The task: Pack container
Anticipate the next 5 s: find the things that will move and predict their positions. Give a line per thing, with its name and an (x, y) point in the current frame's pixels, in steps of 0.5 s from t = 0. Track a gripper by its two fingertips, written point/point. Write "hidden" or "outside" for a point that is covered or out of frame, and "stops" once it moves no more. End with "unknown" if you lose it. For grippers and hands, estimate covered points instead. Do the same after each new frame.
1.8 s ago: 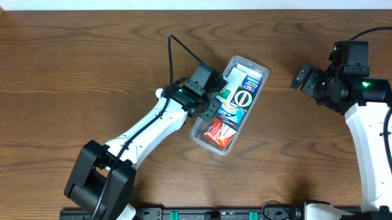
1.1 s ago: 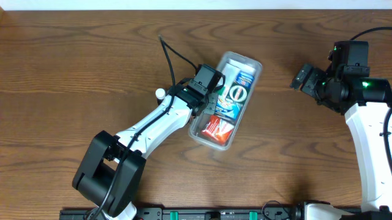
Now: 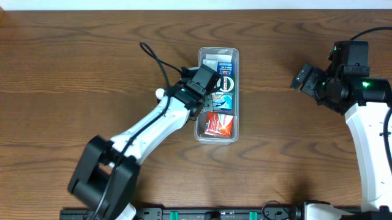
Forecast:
robot's left gripper: (190, 101)/(205, 99) (162, 90)/(189, 87) (141, 89)/(162, 85) (149, 89)/(169, 87) (152, 94)/(168, 93) (156, 94)/(165, 93) (166, 100)/(173, 101) (189, 89)/(196, 93) (224, 101)/(228, 108) (228, 105)/(230, 112) (228, 109)/(229, 115)

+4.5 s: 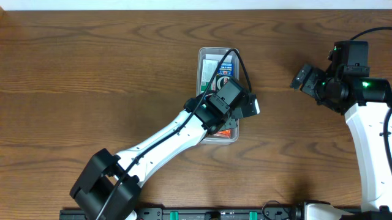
robot's left gripper: (228, 105)/(230, 112) (228, 109)/(229, 115) (232, 103)/(233, 110) (227, 110)/(229, 117) (225, 101)/(229, 115) (221, 94)/(231, 122) (142, 78)/(176, 88) (75, 90)/(109, 77) stops
robot's right gripper: (296, 78)/(323, 94) (296, 78)/(323, 94) (296, 78)/(323, 94) (296, 78)/(323, 94) (296, 78)/(323, 94) (296, 78)/(323, 94) (296, 78)/(323, 94) (296, 78)/(323, 94) (296, 78)/(323, 94) (302, 85)/(333, 100) (302, 133)/(338, 137)

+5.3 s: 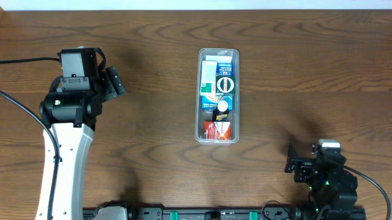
robot's left gripper: (76, 90)/(110, 78) (76, 90)/(110, 78) (76, 90)/(110, 78) (76, 90)/(110, 78) (69, 99)/(105, 85) (54, 138)/(92, 120) (66, 158)/(100, 142) (76, 157)/(108, 142) (89, 150)/(118, 137) stops
robot's right gripper: (291, 144)/(324, 146) (287, 147)/(319, 148) (285, 149)/(316, 149) stops

